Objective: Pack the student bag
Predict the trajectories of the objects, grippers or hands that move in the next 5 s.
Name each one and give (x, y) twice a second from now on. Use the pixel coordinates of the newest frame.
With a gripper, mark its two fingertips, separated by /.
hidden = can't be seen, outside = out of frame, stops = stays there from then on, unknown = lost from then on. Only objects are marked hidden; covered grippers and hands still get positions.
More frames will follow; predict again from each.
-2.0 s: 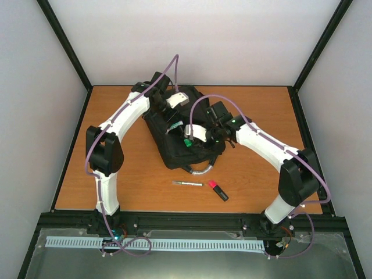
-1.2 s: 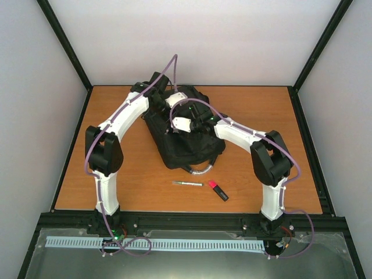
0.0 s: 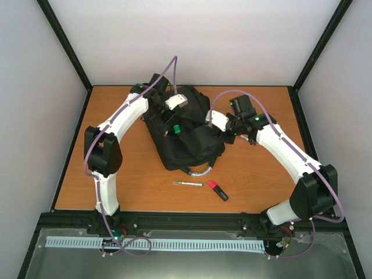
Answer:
blue-capped white marker: (244, 138) (244, 138) (244, 138) (244, 138) (244, 138) (245, 139) (247, 142) (248, 144) (246, 144) (236, 129) (207, 134)
robot's right gripper: (213, 136)/(217, 126) (240, 137)/(247, 131) (250, 145)/(257, 141) (250, 140)/(256, 136) (248, 142)/(254, 139) (249, 145)/(253, 143) (251, 154)/(255, 152) (247, 147)/(252, 145) (248, 148)/(250, 147) (237, 130)/(238, 130) (204, 140)/(204, 140)

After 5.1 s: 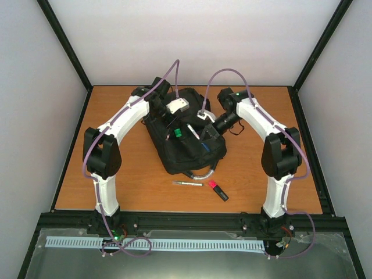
blue-capped white marker: (198, 138) (192, 142) (188, 144) (188, 144) (188, 144) (188, 144) (186, 140) hidden hidden hidden hidden
robot's right gripper: (200, 142)/(201, 141) (193, 145)/(194, 145) (190, 142)/(193, 141) (199, 146)/(201, 141) (199, 160)/(197, 150) (194, 161)/(191, 151) (192, 155)/(190, 146) (186, 137)/(185, 131) (185, 135)/(185, 132) (185, 137)/(185, 137) (184, 133)/(184, 133)

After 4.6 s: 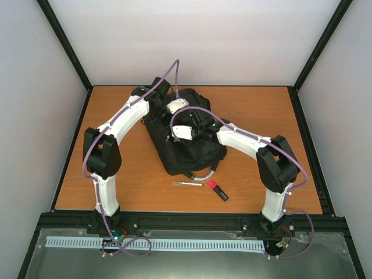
robot's right gripper: (184, 136)/(184, 136) (183, 134)/(183, 134) (181, 137)/(181, 137) (181, 137)/(181, 137) (181, 142)/(180, 141) (190, 152)/(191, 130) (198, 151)/(202, 128) (203, 161)/(207, 138) (209, 159)/(216, 137) (215, 184)/(216, 165) (218, 193)/(219, 175)

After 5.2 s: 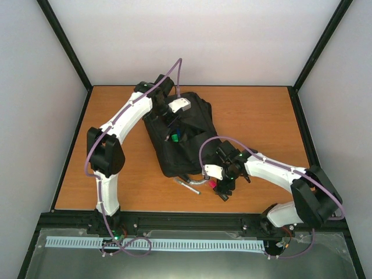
pink-capped black highlighter: (219, 191) (219, 187) (220, 184) (221, 181) (221, 181) (221, 181) (208, 162) (196, 145) (190, 135) (187, 143) (186, 145)
robot's right gripper: (217, 194)/(217, 176) (220, 187)/(221, 175) (228, 183)/(230, 174) (228, 183)/(229, 173) (230, 184)/(229, 176) (230, 182)/(230, 177) (222, 171)/(222, 166) (202, 151)/(205, 148) (195, 144)/(199, 142) (194, 148)/(199, 144) (199, 157)/(199, 154)

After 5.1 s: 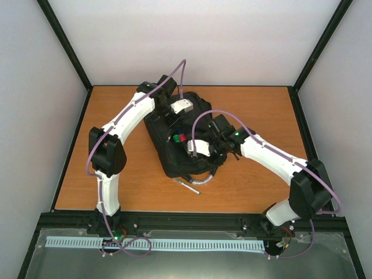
robot's left gripper: (180, 127)/(181, 128) (180, 127)/(180, 128) (179, 128)/(180, 128) (179, 128)/(179, 128) (179, 128)/(179, 129) (178, 127)/(178, 127) (179, 127)/(179, 128) (185, 123)/(185, 124) (182, 121)/(187, 126) (152, 95)/(169, 106) (148, 108)/(167, 115)
robot's right gripper: (197, 160)/(197, 159) (193, 161)/(192, 161) (185, 139)/(185, 138) (184, 142)/(184, 139) (183, 143)/(183, 142) (182, 140)/(182, 137) (185, 148)/(185, 143) (189, 153)/(190, 148) (195, 160)/(195, 154) (195, 167)/(195, 162) (202, 188)/(202, 182)

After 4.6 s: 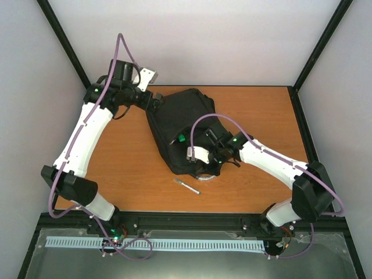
white pen with clear cap: (187, 187) (187, 187) (187, 187) (188, 187) (190, 187) (191, 187) (188, 179) (188, 153) (199, 154) (200, 147) (196, 135)
robot's left gripper: (145, 92)/(165, 102) (147, 109)/(166, 115) (143, 113)/(162, 117) (140, 116)/(159, 119) (141, 116)/(160, 119) (141, 116)/(161, 119) (143, 115)/(161, 118) (143, 107)/(162, 113) (144, 104)/(162, 110) stops
robot's right gripper: (197, 173)/(197, 169) (202, 190)/(201, 183) (194, 194)/(193, 185) (193, 190)/(192, 183) (198, 187)/(198, 185) (200, 187)/(199, 183) (196, 179)/(196, 177) (195, 156)/(196, 154) (207, 161)/(208, 160) (204, 150)/(206, 150) (196, 136)/(200, 136)

